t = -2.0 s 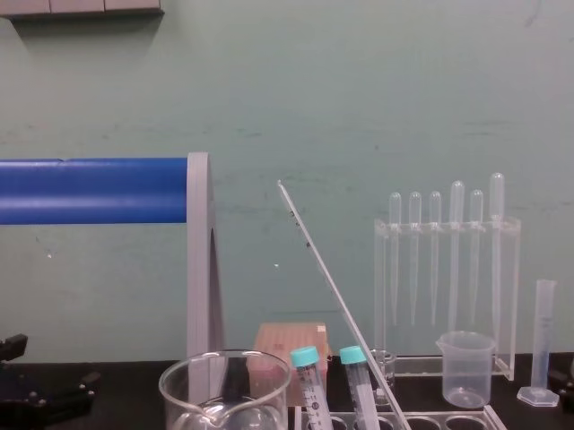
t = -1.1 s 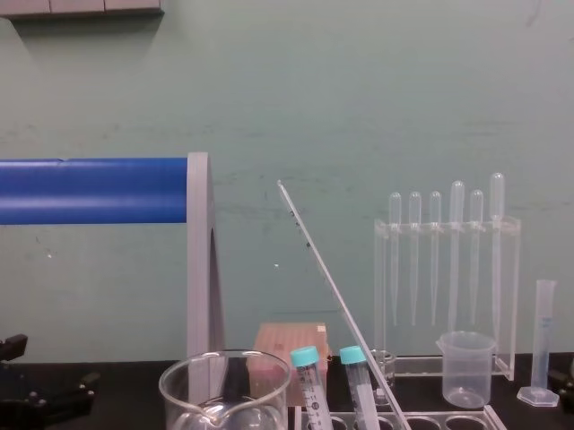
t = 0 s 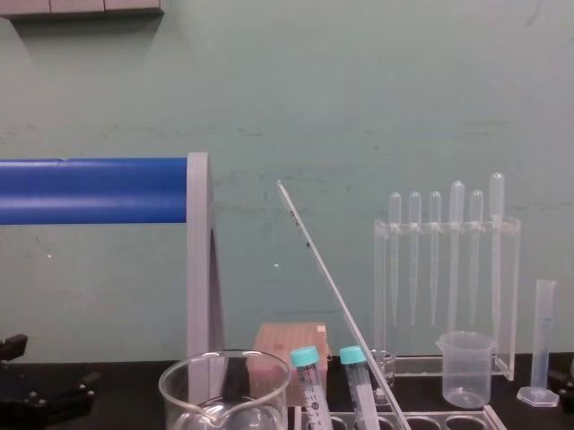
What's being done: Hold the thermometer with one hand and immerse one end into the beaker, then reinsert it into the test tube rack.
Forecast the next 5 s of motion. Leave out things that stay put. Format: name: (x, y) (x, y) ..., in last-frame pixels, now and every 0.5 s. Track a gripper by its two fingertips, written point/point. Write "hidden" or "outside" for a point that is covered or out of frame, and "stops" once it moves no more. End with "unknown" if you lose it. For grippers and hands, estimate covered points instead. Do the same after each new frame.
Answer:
glass thermometer: (364, 345) (364, 345) (364, 345) (364, 345) (364, 345) (364, 345) (364, 345) (363, 344) (359, 340) (375, 254) (381, 130)
right black gripper: (563, 398)/(572, 369) (527, 340)/(552, 347) (436, 319)/(471, 314) (345, 297)/(389, 281) (274, 279)/(323, 256) (278, 279)/(321, 258) (286, 276)/(317, 261) (297, 272)/(310, 264) (302, 268)/(309, 264) (332, 156)/(338, 153) (366, 23)/(372, 23)

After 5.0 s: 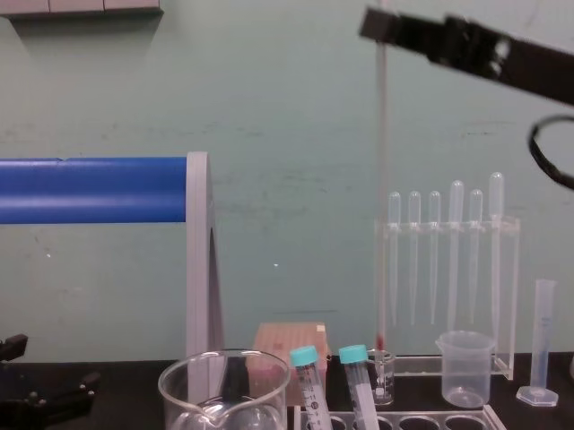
glass thermometer: (381, 130) (266, 102) (213, 235) (206, 299) stops
right black gripper: (366, 23)/(372, 23) (253, 24)/(260, 24) (191, 141)/(197, 141) (178, 212)/(185, 210) stops

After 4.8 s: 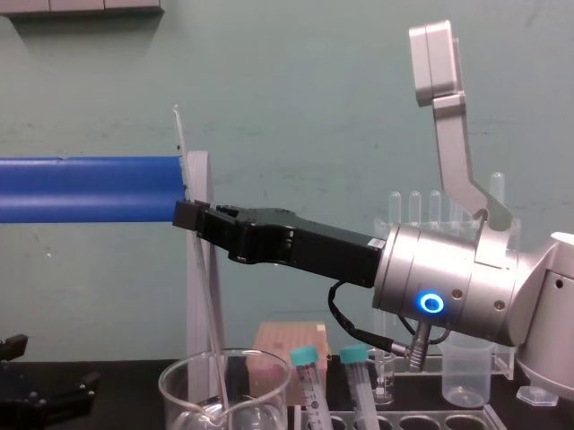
glass thermometer: (207, 300) (207, 302) (207, 302) (210, 303) (212, 304) (212, 305) (244, 172) (326, 103) (411, 180) (405, 235) (393, 288)
right black gripper: (178, 214)/(184, 212) (178, 216)/(184, 214) (177, 216)/(183, 214) (179, 217)/(186, 215) (181, 218)/(188, 216) (182, 219)/(188, 217) (223, 99)/(229, 98) (309, 16)/(315, 16) (389, 74)/(396, 74) (380, 151)/(386, 151) (361, 200)/(367, 199)

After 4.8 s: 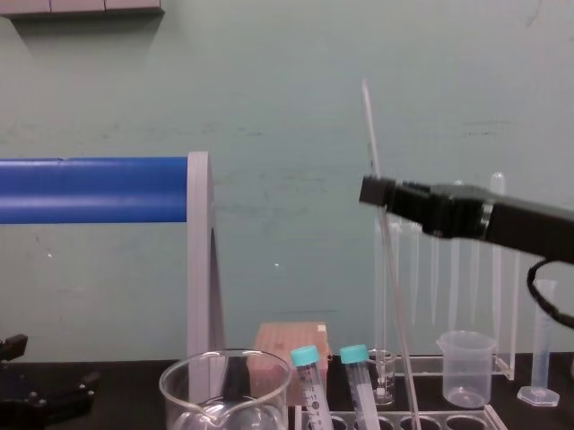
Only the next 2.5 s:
glass thermometer: (395, 278) (391, 304) (387, 331) (370, 348) stops
right black gripper: (365, 190)/(371, 189) (355, 215)/(361, 214) (345, 241)/(352, 239) (330, 243)/(356, 235) (380, 203)/(425, 196) (515, 359)/(555, 351)

